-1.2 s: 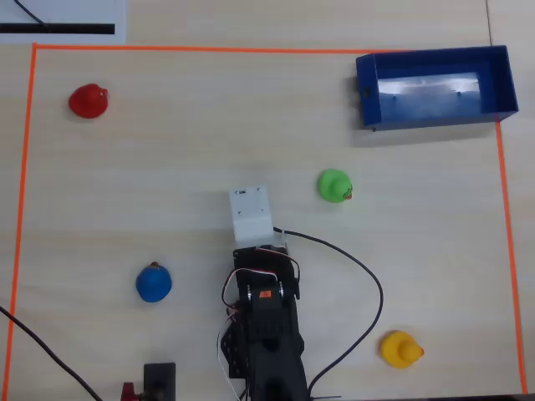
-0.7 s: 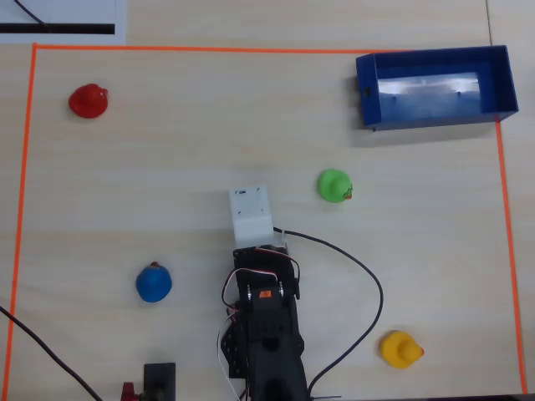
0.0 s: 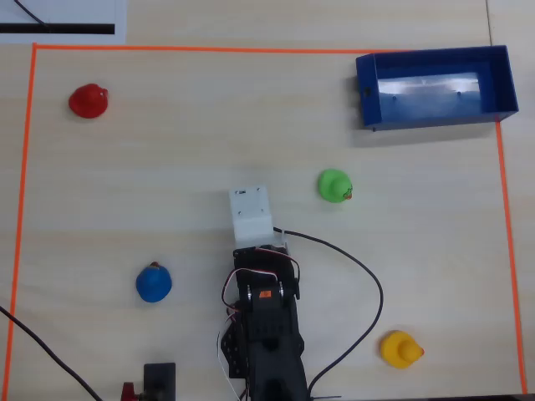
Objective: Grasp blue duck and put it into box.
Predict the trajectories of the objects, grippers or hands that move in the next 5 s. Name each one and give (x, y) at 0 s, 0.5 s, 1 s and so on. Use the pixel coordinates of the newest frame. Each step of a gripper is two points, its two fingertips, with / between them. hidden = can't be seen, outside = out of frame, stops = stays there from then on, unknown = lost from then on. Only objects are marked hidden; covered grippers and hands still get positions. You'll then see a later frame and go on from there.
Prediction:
gripper: (259, 250)/(258, 250) (259, 249)/(255, 250) (259, 250)/(256, 250) (227, 250)/(227, 250) (172, 276)/(143, 291) (179, 294)/(137, 326) (160, 281)/(123, 309) (165, 266)/(128, 289) (182, 276)/(155, 292) (187, 273)/(174, 280) (186, 215)/(178, 217)

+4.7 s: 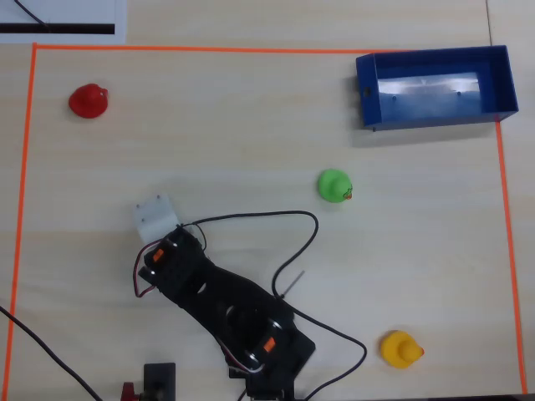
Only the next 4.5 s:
gripper: (189, 268)/(181, 272) (214, 152)/(206, 152) (395, 23)/(389, 18) (432, 49)/(428, 45) (447, 76)/(438, 69) (442, 88)/(428, 74) (310, 123)/(310, 123) (265, 243)/(265, 243) (261, 250)/(261, 250) (261, 250)/(261, 250)

